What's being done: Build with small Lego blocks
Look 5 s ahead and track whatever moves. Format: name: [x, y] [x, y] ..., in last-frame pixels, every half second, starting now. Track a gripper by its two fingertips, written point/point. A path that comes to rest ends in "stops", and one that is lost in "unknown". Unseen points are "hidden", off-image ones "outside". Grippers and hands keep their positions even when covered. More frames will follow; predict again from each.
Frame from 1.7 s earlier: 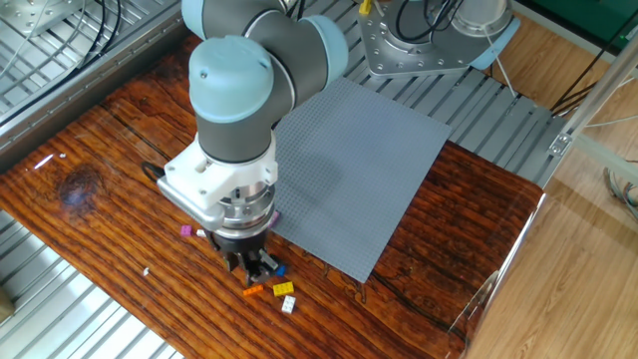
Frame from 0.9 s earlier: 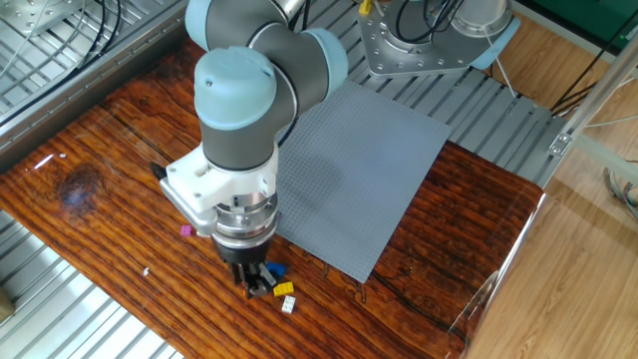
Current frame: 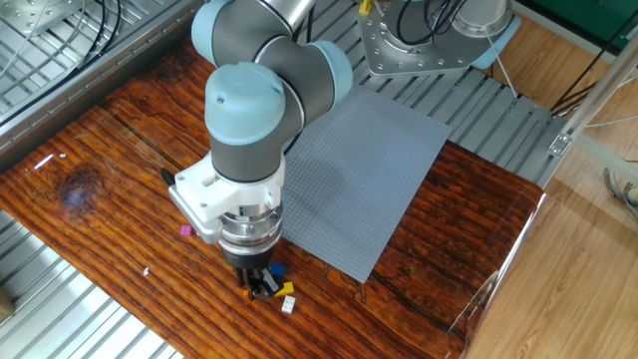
orange Lego brick: [253, 290] [253, 290] [253, 290] [253, 290] [254, 286] [255, 275] [259, 257] [267, 234] [276, 224] [282, 224] [283, 224]
gripper: [257, 298]/[245, 284] [259, 297]/[248, 284] [260, 297]/[249, 284] [259, 296]/[251, 285] [258, 293]/[252, 285] [253, 286]/[251, 282] [260, 262]/[259, 262] [266, 235]/[265, 235] [277, 226]/[276, 226] [285, 227]/[284, 227] [285, 226]/[284, 225]

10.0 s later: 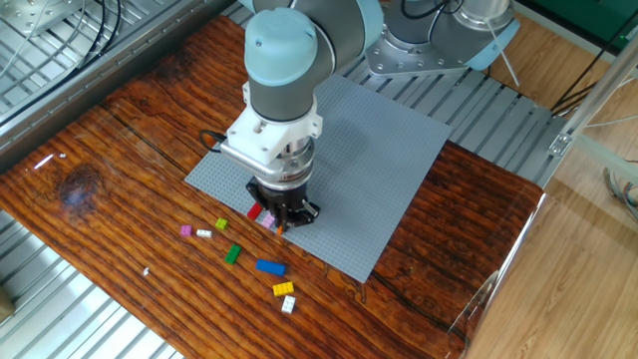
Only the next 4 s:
gripper: [286, 226]/[285, 226] [285, 227]/[284, 227] [285, 227]/[285, 226] [294, 223]/[280, 216] [300, 225]/[281, 215] [283, 225]/[282, 225] [270, 231]/[270, 231] [254, 225]/[253, 224] [243, 220]/[242, 220]

